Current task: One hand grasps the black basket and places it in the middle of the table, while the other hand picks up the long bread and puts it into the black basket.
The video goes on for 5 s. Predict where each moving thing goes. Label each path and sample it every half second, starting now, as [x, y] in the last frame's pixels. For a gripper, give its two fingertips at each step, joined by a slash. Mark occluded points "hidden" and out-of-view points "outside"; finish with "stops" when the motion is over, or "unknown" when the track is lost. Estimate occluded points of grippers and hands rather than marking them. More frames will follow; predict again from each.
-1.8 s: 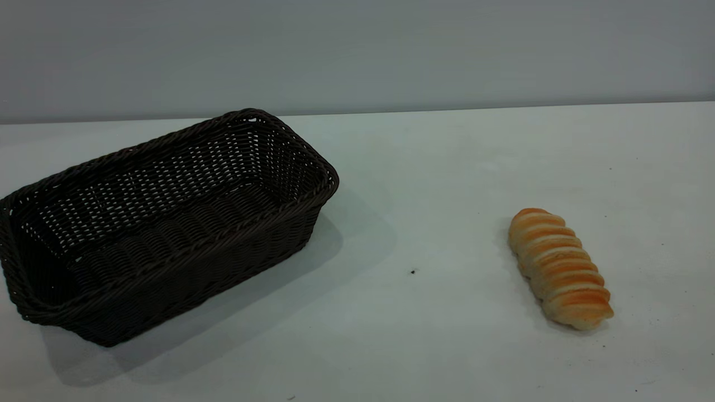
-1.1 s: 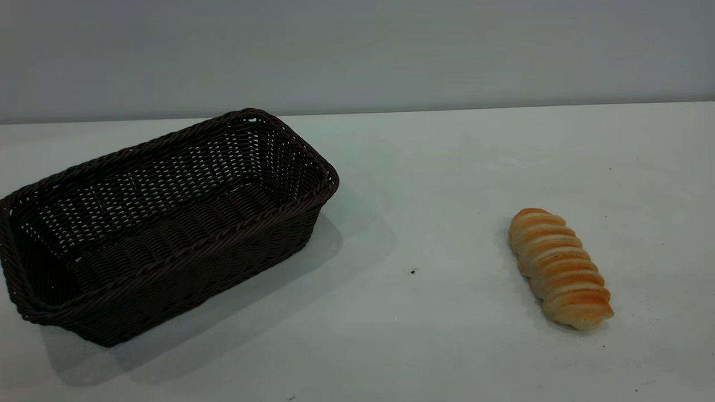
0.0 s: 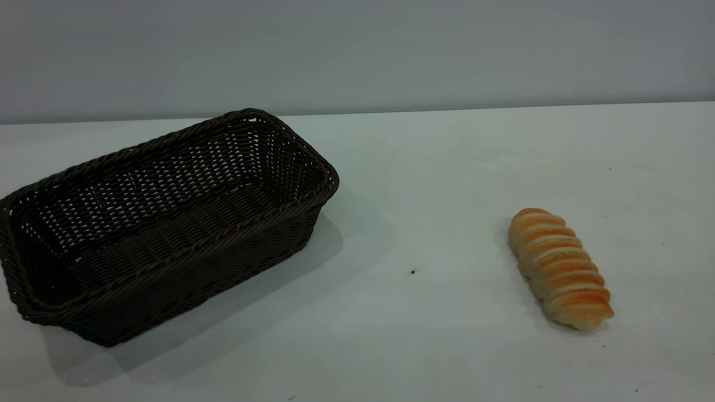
black wicker basket: [166, 227] [166, 227] [166, 227] [166, 227] [173, 224] [191, 218] [226, 211] [298, 238] [325, 248] stops
robot's left gripper: outside outside outside outside outside/[60, 263] [31, 290]/[90, 280] [80, 271]/[103, 267] [183, 246]/[195, 246] [191, 251]/[203, 250] [165, 253]/[223, 247] [144, 118]/[194, 112]
robot's right gripper: outside outside outside outside outside outside outside outside outside outside [649, 199]/[712, 202]

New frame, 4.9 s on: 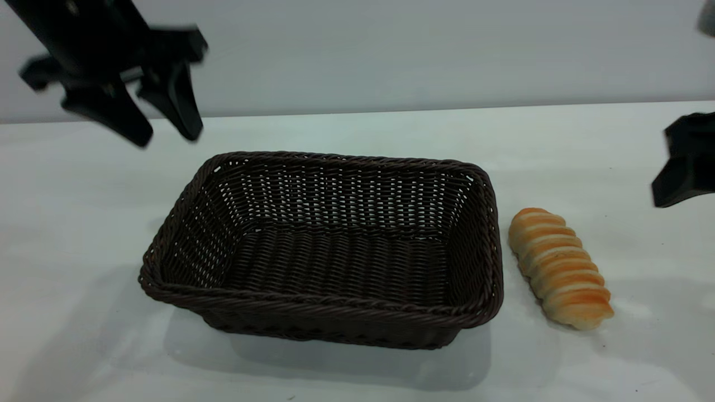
long ridged bread: [561, 268] [561, 268] [561, 268] [549, 242] [515, 172] [442, 155] [408, 240] [414, 262] stops
robot's left gripper: [149, 138]/[199, 132] [94, 4]/outside outside outside outside outside outside outside outside outside outside
robot's right gripper: [664, 194]/outside [582, 250]/[636, 248] [562, 267]/[605, 265] [587, 273]/[590, 273] [617, 142]/[621, 142] [447, 156]/[450, 155] [420, 192]/[443, 182] [486, 91]/[519, 83] outside outside outside

